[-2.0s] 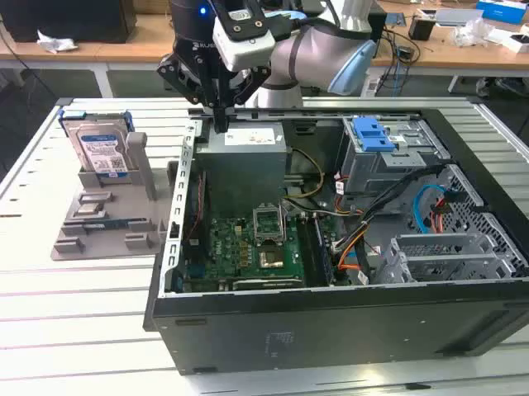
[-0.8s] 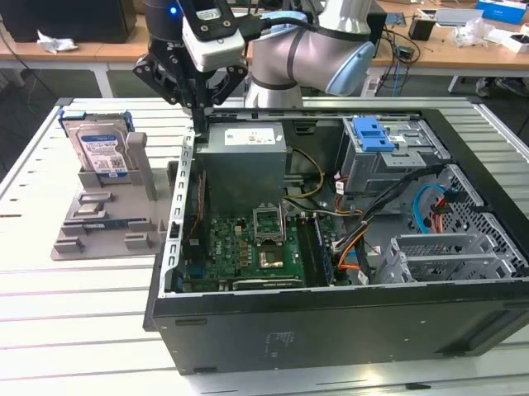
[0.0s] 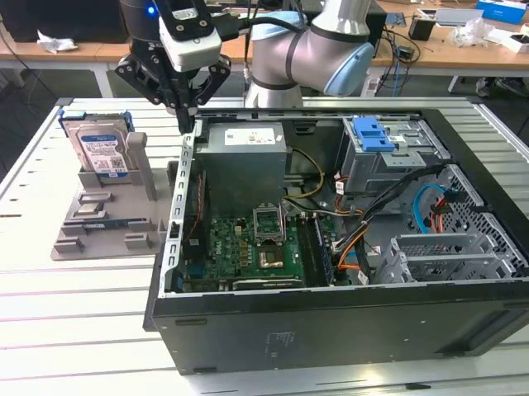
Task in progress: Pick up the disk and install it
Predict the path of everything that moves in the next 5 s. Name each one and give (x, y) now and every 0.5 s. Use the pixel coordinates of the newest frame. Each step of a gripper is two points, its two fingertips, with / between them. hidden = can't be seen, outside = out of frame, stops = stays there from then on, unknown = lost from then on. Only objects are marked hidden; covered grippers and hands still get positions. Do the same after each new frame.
gripper: (197, 131)/(196, 131) (184, 132)/(184, 132) (179, 132)/(178, 132) (172, 132)/(172, 132) (164, 132)/(163, 132) (155, 132)/(154, 132) (146, 132)/(145, 132) (139, 132)/(139, 132) (132, 133)/(132, 133) (119, 133)/(119, 133) (108, 133)/(108, 133)

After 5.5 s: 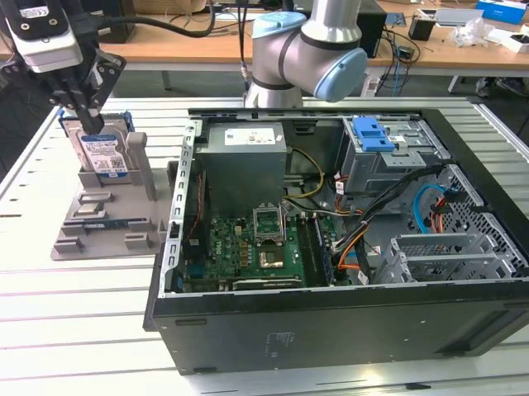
gripper: (99, 133)/(99, 133) (92, 133)/(92, 133) (84, 133)/(83, 133) (76, 134)/(76, 133) (67, 134)/(67, 134) (59, 134)/(59, 134) (49, 134)/(49, 134) (43, 134)/(42, 134) (43, 130)/(43, 130) (39, 128)/(39, 128) (34, 128)/(33, 128)

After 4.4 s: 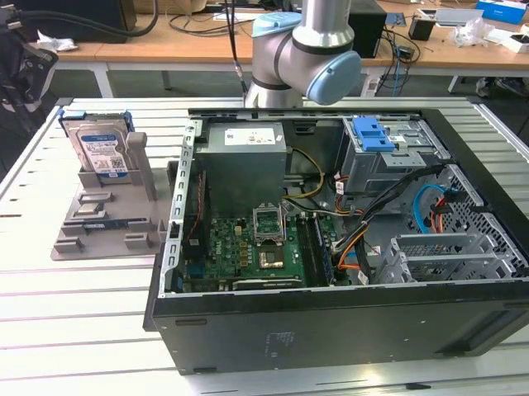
gripper: (40, 128)/(40, 128) (35, 128)/(34, 128) (30, 127)/(30, 127) (26, 127)/(25, 127) (21, 127)/(21, 127) (16, 126)/(16, 126) (10, 126)/(9, 126) (3, 126)/(3, 126) (6, 122)/(6, 122) (18, 121)/(18, 121) (27, 117)/(27, 117)

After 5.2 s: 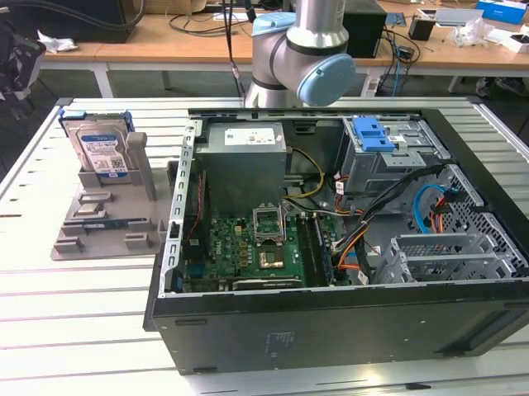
gripper: (28, 116)/(27, 116) (29, 116)/(29, 116) (30, 117)/(30, 117) (31, 117)/(30, 117) (31, 117)/(31, 117) (32, 118)/(32, 118) (33, 118)/(32, 118) (33, 119)/(33, 119) (34, 120)/(33, 120) (37, 119)/(36, 119) (43, 118)/(42, 118)

